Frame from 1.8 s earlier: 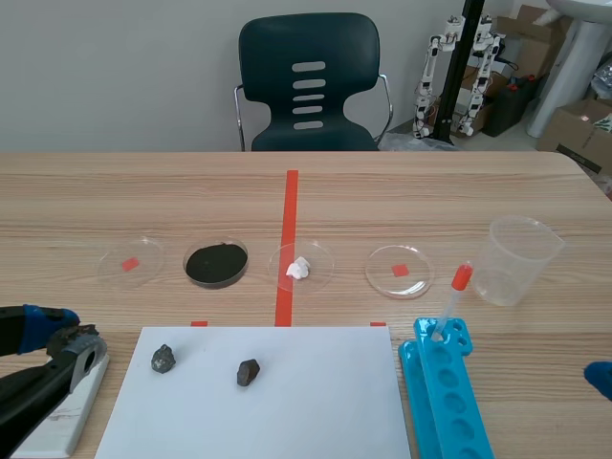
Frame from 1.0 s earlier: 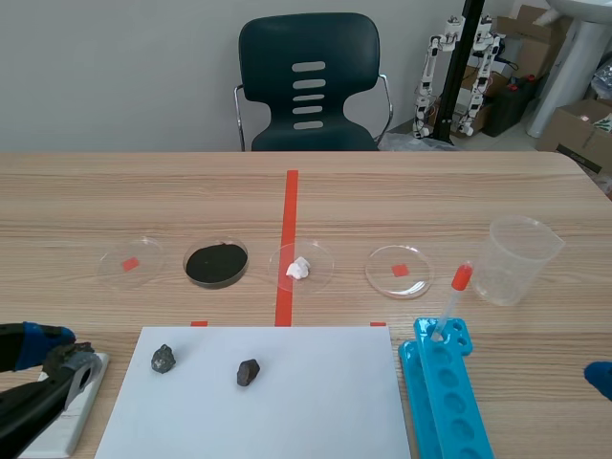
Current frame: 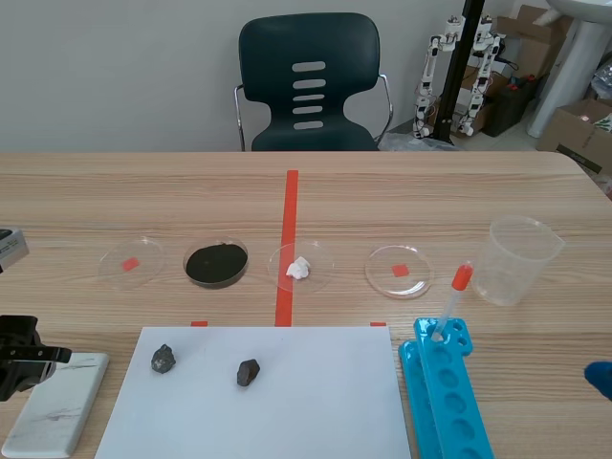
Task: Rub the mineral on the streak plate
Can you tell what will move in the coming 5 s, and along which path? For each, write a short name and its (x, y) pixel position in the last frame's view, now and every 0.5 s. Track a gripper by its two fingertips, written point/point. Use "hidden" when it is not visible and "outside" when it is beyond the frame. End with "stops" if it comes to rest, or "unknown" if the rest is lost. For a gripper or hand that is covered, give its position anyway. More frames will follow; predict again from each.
dark rough mineral: (26, 377) (36, 381) (46, 374) (56, 367) (60, 371) (59, 373) (76, 373) (57, 372) (48, 372) stops
robot's left gripper: (29, 368)/(43, 367) (38, 370)/(52, 369) (58, 359)/(70, 358) (58, 360)/(70, 359) (61, 364)/(73, 363) (58, 367)/(70, 366) (78, 366)/(89, 365) (46, 366)/(59, 366) (88, 366)/(99, 364) (43, 367)/(56, 366) (84, 365)/(95, 364)

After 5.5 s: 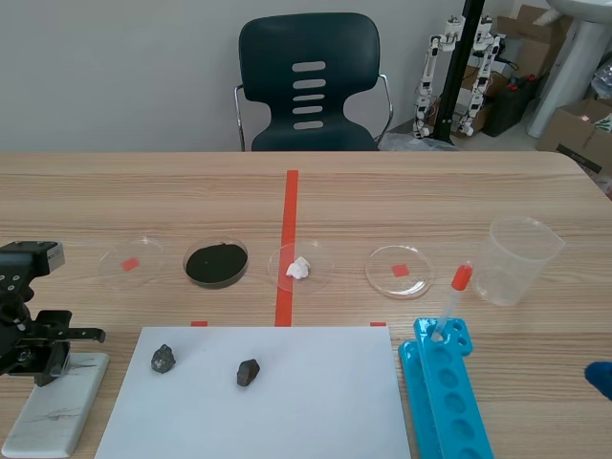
dark rough mineral: (45, 374) (45, 373) (29, 363) (5, 349) hidden hidden (130, 344) stops
robot's left gripper: (44, 368)/(57, 367) (86, 368)/(97, 367) (8, 371)/(22, 370) (42, 276)/(54, 276) (110, 248)/(122, 251) (131, 328)/(144, 338) stops

